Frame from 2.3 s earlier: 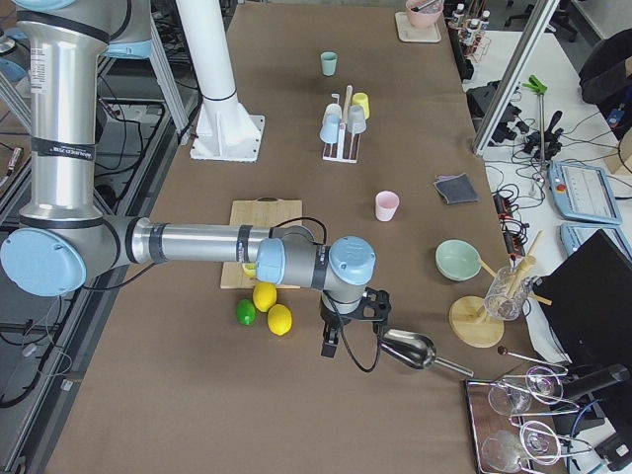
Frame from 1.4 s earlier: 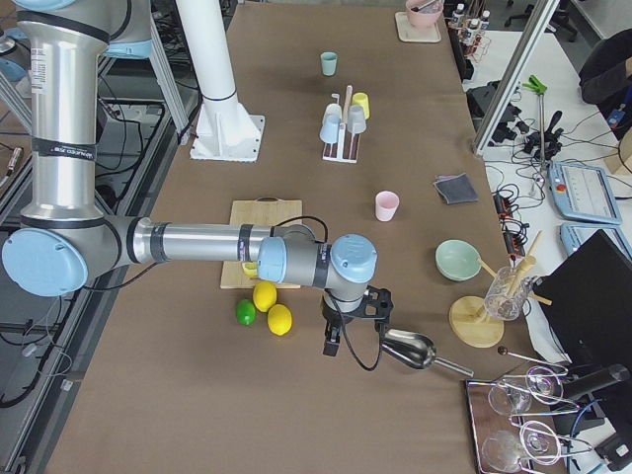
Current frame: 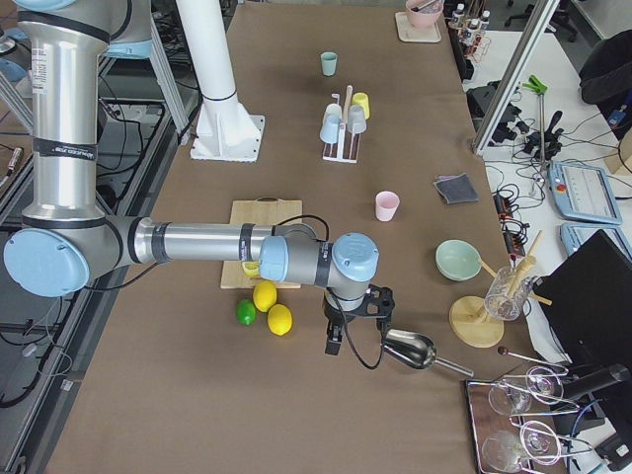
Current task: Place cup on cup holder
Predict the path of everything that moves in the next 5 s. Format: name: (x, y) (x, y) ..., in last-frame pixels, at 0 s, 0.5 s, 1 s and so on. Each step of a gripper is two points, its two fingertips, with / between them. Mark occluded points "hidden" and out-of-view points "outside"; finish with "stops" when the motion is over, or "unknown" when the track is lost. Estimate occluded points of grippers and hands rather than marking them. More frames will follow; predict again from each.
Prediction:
robot's left gripper: outside outside (373, 1)/(373, 10) (364, 27)/(363, 37) (354, 38)/(349, 47) (352, 44)/(347, 54) (345, 50)/(340, 60) (340, 54)/(334, 64) (337, 57)/(331, 67) stops
robot's right gripper: (336, 313)/(332, 347) (340, 311)/(336, 345) (346, 306)/(343, 341) (349, 303)/(347, 338) (353, 299)/(352, 334) (381, 266)/(385, 298) (409, 220)/(414, 246) (438, 195)/(443, 219) (443, 186)/(448, 208) (436, 183)/(442, 202) (428, 193)/(437, 212)

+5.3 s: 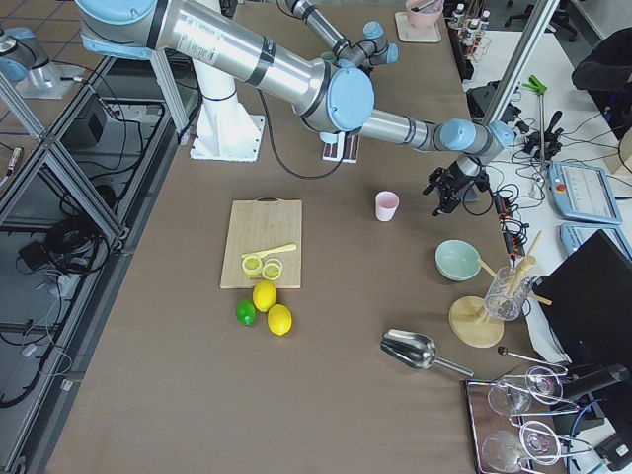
pink cup: (386, 205) (386, 205) (386, 205) (386, 205) (386, 205) (386, 205) (386, 204) (385, 203) (386, 201) (406, 179) (419, 166)
mint green cup: (329, 63) hidden hidden hidden hidden hidden hidden hidden (351, 54) hidden hidden
robot's left gripper: (333, 58)/(326, 69) (332, 57)/(326, 68) (331, 57)/(325, 68) (331, 57)/(324, 67) (330, 57)/(324, 67) (328, 57)/(323, 66) (329, 57)/(323, 64) (339, 51)/(334, 58) (352, 52)/(348, 57) (363, 46)/(356, 51) (371, 45)/(362, 50)
robot's right gripper: (424, 195)/(432, 215) (415, 195)/(421, 215) (407, 196)/(411, 217) (398, 197)/(401, 217) (390, 198)/(393, 219) (384, 200)/(387, 220) (379, 201)/(383, 221) (379, 201)/(382, 220) (380, 200)/(382, 215) (395, 179)/(398, 194) (428, 163)/(433, 179)

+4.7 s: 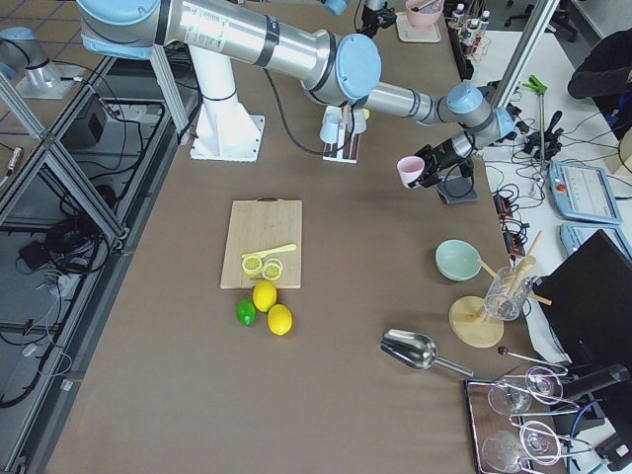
pink cup: (412, 172) (422, 163) (430, 154) (414, 138) (402, 128) (394, 126) (387, 123) (388, 123) (388, 121) (387, 118) (371, 112)
mint green cup: hidden hidden (374, 38) (370, 36) (361, 40) (347, 52) (332, 65) (329, 70) (330, 74) (334, 77) (336, 80)
robot's left gripper: (367, 45)/(359, 50) (373, 44)/(363, 49) (380, 36)/(368, 42) (379, 31)/(367, 38) (367, 38)/(355, 45) (352, 54)/(341, 61) (337, 63)/(327, 70) (333, 66)/(324, 74) (334, 75)/(325, 83) (339, 74)/(330, 83) (342, 76)/(333, 85)
robot's right gripper: (406, 171)/(409, 186) (433, 162)/(438, 178) (428, 154)/(437, 170) (409, 140)/(419, 154) (403, 123)/(417, 133) (392, 125)/(406, 135) (386, 116)/(400, 125) (386, 115)/(400, 124) (387, 113)/(401, 122) (388, 109)/(401, 119) (369, 102)/(382, 112)

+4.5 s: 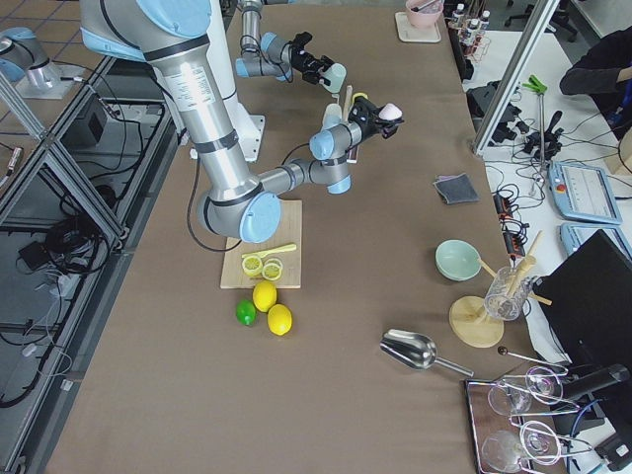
pink cup: (387, 118) (370, 112) (368, 112) (367, 112) (366, 113) (364, 114) (362, 115) (360, 118) (358, 124) (356, 131) (355, 131)
mint green cup: (334, 77) (336, 80) (337, 82) (338, 84) (338, 87) (337, 92) (335, 97) (334, 102) (334, 102) (334, 102) hidden
robot's left gripper: (339, 74)/(330, 83) (342, 76)/(333, 85) (342, 78)/(334, 87) (343, 79)/(334, 88) (343, 83)/(335, 92) (343, 84)/(335, 93) (343, 82)/(331, 93) (343, 77)/(331, 89) (355, 54)/(343, 66) (375, 43)/(364, 58) (388, 47)/(377, 62)
robot's right gripper: (387, 109)/(400, 119) (368, 102)/(381, 112) (366, 100)/(380, 111) (368, 103)/(381, 113) (365, 103)/(378, 113) (362, 105)/(375, 115) (360, 105)/(373, 115) (357, 104)/(373, 116) (357, 103)/(375, 117) (373, 98)/(392, 113) (393, 99)/(411, 114)

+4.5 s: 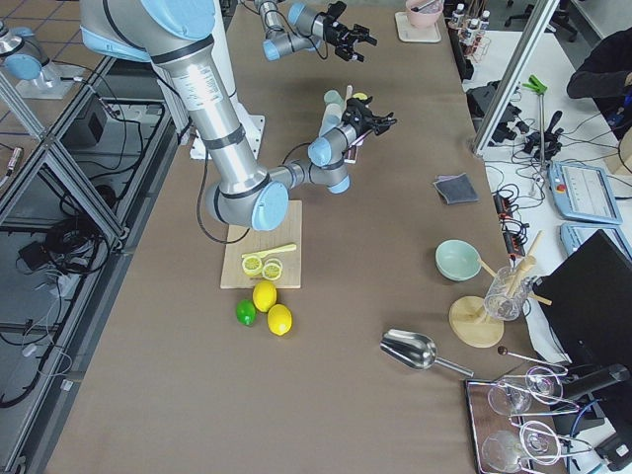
robot's left gripper: (376, 43)/(364, 59) (389, 47)/(377, 62) (392, 47)/(383, 58) (377, 29)/(376, 38) (360, 8)/(365, 16) outside/(358, 2) outside outside outside stops
robot's right gripper: (374, 98)/(393, 113) (393, 99)/(411, 114) (390, 110)/(406, 126) (375, 115)/(389, 132) (372, 143)/(380, 162) (375, 175)/(374, 198) (359, 220)/(357, 244) (333, 277)/(332, 308) (324, 310)/(319, 345) (323, 316)/(317, 350) (327, 312)/(323, 347)

